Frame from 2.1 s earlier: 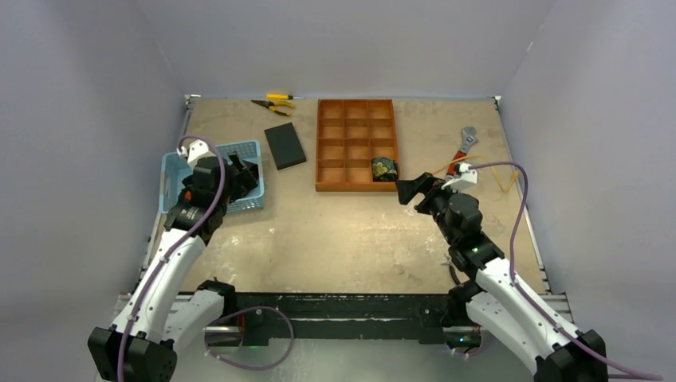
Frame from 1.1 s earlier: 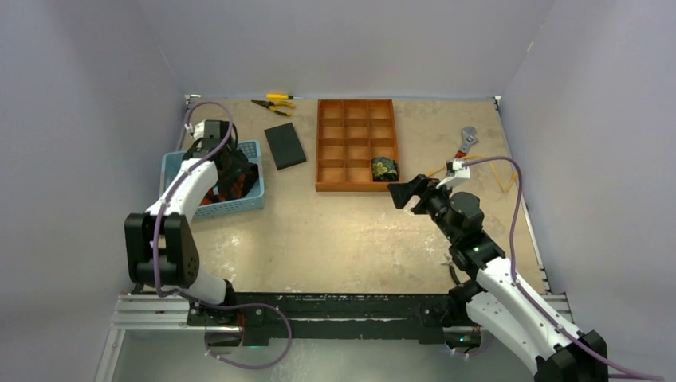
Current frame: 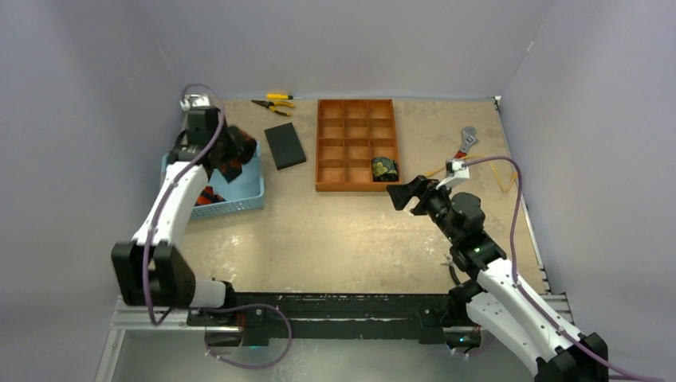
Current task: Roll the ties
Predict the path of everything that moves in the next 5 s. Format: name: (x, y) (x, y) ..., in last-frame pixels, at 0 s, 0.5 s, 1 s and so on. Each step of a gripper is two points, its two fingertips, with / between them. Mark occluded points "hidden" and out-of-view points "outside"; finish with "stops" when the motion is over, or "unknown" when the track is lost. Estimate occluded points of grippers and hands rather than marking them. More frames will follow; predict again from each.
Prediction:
dark tie with orange flowers: (235, 151) (293, 177) (361, 227) (364, 227) (368, 218) (368, 202) (361, 224) (372, 245) (377, 253) (371, 254) (361, 262)
robot's left gripper: (235, 150)/(237, 149) (311, 113)/(312, 113) (256, 176)/(285, 170) (297, 234)/(322, 236) (296, 236)/(320, 236) (286, 205)/(310, 206) (311, 195)/(328, 216) (331, 196)/(329, 244) (369, 226)/(352, 268) (376, 227)/(360, 268) (369, 249)/(369, 251)
robot's right gripper: (388, 185)/(411, 186) (397, 170)/(420, 168) (402, 176)/(425, 173) (352, 247)/(377, 240) (363, 243)/(372, 241) (363, 198)/(363, 198) (359, 229)/(359, 228) (376, 255)/(376, 254) (377, 258)/(376, 257) (376, 259)/(376, 257) (373, 254)/(363, 220)

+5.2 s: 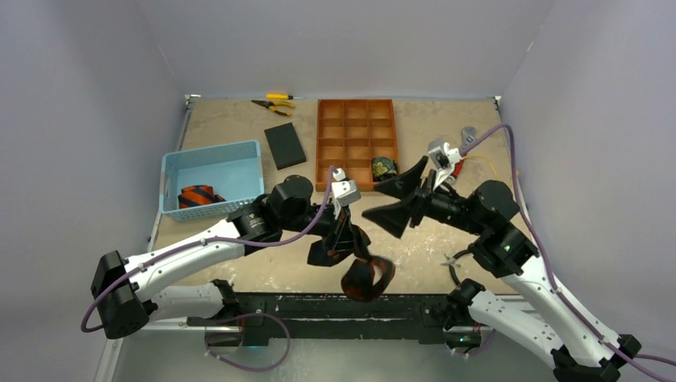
dark tie with orange flowers: (357, 265) (340, 232) (325, 206) (351, 166) (367, 164) (379, 175) (384, 181) (378, 178) (382, 182) (384, 179) (393, 143)
robot's left gripper: (365, 244)/(365, 246) (325, 208)/(327, 209) (317, 149)/(319, 150) (352, 112)/(354, 113) (346, 95)/(348, 96) (371, 104)/(373, 105) (375, 110)/(378, 111) (375, 111)/(378, 112) (375, 110)/(382, 113) (312, 81)/(354, 95) (285, 109)/(320, 137)
robot's right gripper: (364, 211)/(373, 187) (375, 196)/(397, 184) (356, 221)/(374, 205) (376, 201)/(395, 186) (382, 182)/(404, 166) (370, 164)/(397, 152) (365, 156)/(386, 146) (368, 164)/(390, 146) (373, 153)/(373, 153) (381, 137)/(381, 137) (388, 107)/(388, 107)

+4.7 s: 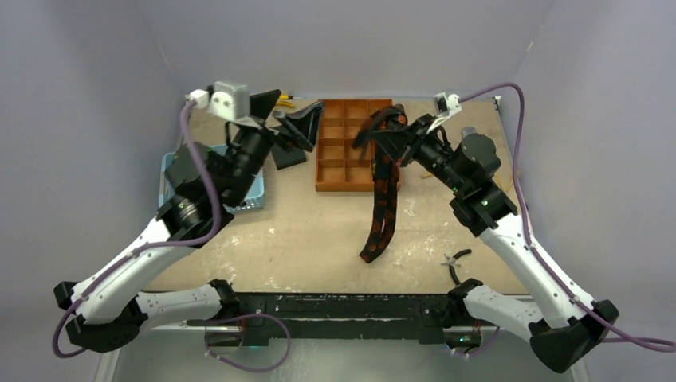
dark tie with orange flowers: (383, 175) (400, 116) (418, 102) (421, 123) (417, 113) (413, 106) (413, 109) (404, 141) (397, 194) (406, 211) (407, 212)
robot's left gripper: (282, 89)/(324, 101) (301, 139)/(328, 172) (330, 165)/(350, 194) (342, 183)/(347, 198) (361, 174)/(359, 198) (372, 155)/(371, 198) (401, 202)/(397, 218) (378, 226)/(378, 227) (355, 245)/(356, 245) (338, 251)/(339, 252) (338, 253)/(339, 254)
robot's right gripper: (374, 131)/(374, 131) (407, 86)/(407, 86) (441, 70)/(441, 70) (452, 59)/(452, 59) (440, 50)/(440, 50) (433, 50)/(433, 50) (427, 49)/(427, 49) (431, 76)/(431, 76) (447, 157)/(448, 158) (454, 158)/(467, 179) (460, 168)/(474, 191)

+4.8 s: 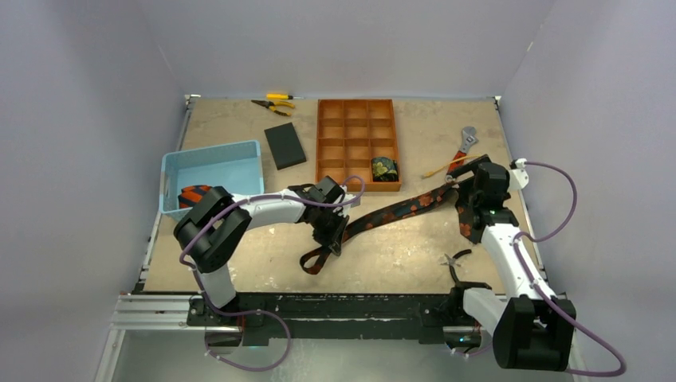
dark tie with orange flowers: (407, 212) (407, 212) (407, 212) (407, 212) (407, 212) (407, 208) (407, 203) stops
robot's left gripper: (338, 253)/(339, 254) (330, 248)/(337, 251) (312, 222)/(325, 228) (297, 240)/(309, 240) (305, 245)/(312, 244) (291, 238)/(297, 238) (313, 239)/(322, 240) (323, 220)/(332, 220) (326, 224)/(329, 223) (328, 225)/(329, 225) (324, 229)/(325, 228)
robot's right gripper: (458, 168)/(472, 191) (454, 164)/(469, 185) (425, 164)/(443, 179) (388, 200)/(399, 202) (384, 221)/(392, 223) (380, 206)/(390, 211) (417, 177)/(434, 192) (440, 177)/(454, 198) (452, 170)/(456, 175) (451, 164)/(466, 184) (453, 172)/(462, 192)

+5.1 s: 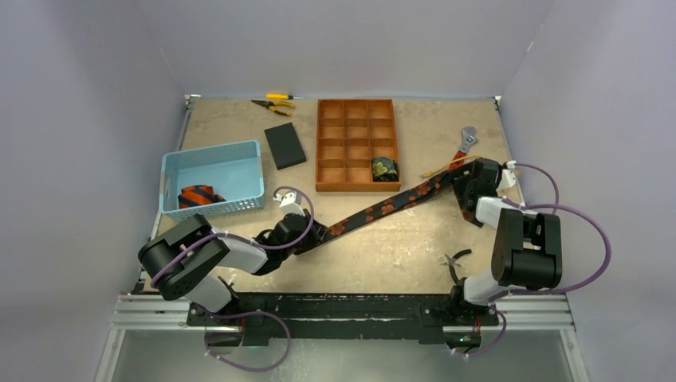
robot's left gripper: (324, 229)/(325, 229) (322, 230)/(323, 230) (320, 232)/(321, 231) (321, 232)/(322, 232) (321, 232)/(322, 232) (321, 233)/(322, 232) (321, 233)/(322, 232) (324, 232)/(325, 232) (323, 234)/(327, 234) (301, 233)/(312, 233) (312, 274)/(318, 276)
robot's right gripper: (453, 171)/(461, 190) (459, 162)/(464, 175) (464, 154)/(464, 154) (449, 135)/(465, 147) (464, 135)/(478, 156) (462, 163)/(473, 182) (474, 149)/(474, 149) (460, 127)/(460, 127) (462, 129)/(477, 144) (396, 170)/(407, 174) (426, 183)/(431, 189)

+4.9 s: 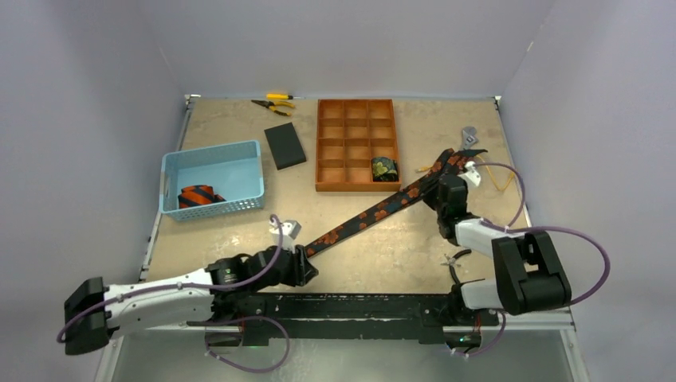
dark tie with orange flowers: (401, 199) (400, 201) (408, 217) (415, 227) (413, 231) (412, 231) (412, 231) (412, 231) (416, 230) (423, 227) (435, 224)
robot's left gripper: (309, 269)/(316, 270) (316, 270)/(319, 271) (316, 253)/(318, 253) (319, 245)/(320, 244) (273, 240)/(291, 233) (263, 228)/(272, 225) (265, 235)/(279, 230) (272, 237)/(278, 235) (277, 237)/(282, 236) (283, 237)/(287, 236) (303, 236)/(311, 234)
robot's right gripper: (421, 185)/(427, 190) (422, 174)/(425, 178) (431, 198)/(433, 201) (429, 204)/(437, 212) (367, 214)/(375, 214) (340, 209)/(346, 207) (313, 217)/(319, 214) (321, 221)/(327, 217) (358, 221)/(366, 221) (386, 218)/(395, 223) (412, 203)/(421, 210)

